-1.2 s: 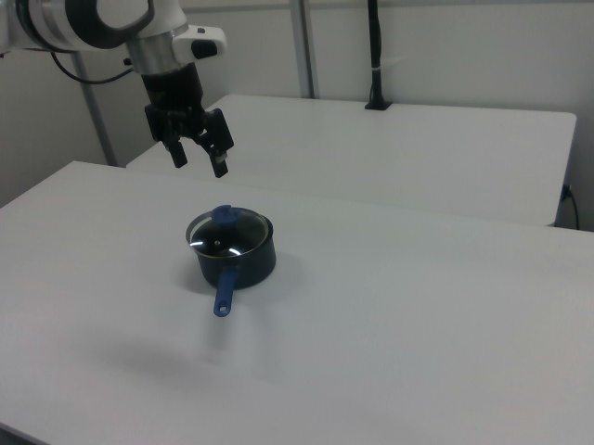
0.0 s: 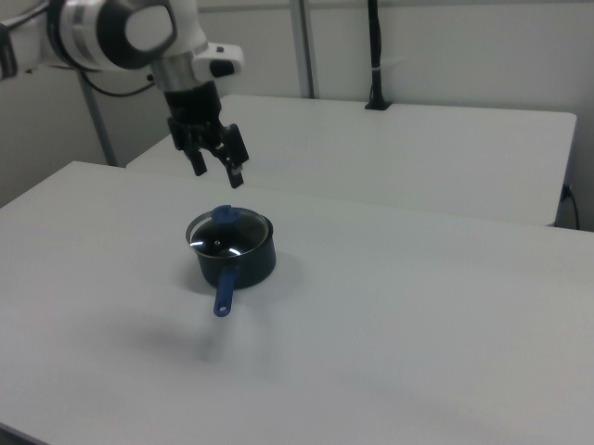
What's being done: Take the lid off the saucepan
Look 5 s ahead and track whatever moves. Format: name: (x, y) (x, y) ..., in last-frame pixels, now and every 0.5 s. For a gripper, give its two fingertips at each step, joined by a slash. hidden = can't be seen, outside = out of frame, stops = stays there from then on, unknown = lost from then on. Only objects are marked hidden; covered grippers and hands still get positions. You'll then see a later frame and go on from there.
glass lid with blue knob: (227, 231) (227, 231) (227, 231) (226, 230) (216, 228) (197, 224) (179, 224) (169, 287) (162, 339) (168, 340) (173, 340)
gripper: (239, 185)/(205, 175) (248, 203)/(222, 185) (243, 221)/(219, 204) (234, 222)/(211, 204) (233, 225)/(214, 211) (233, 215)/(216, 203) (190, 216)/(165, 208) (154, 301)/(126, 295) (182, 330)/(156, 322) (181, 314)/(146, 303) (170, 221)/(140, 209)

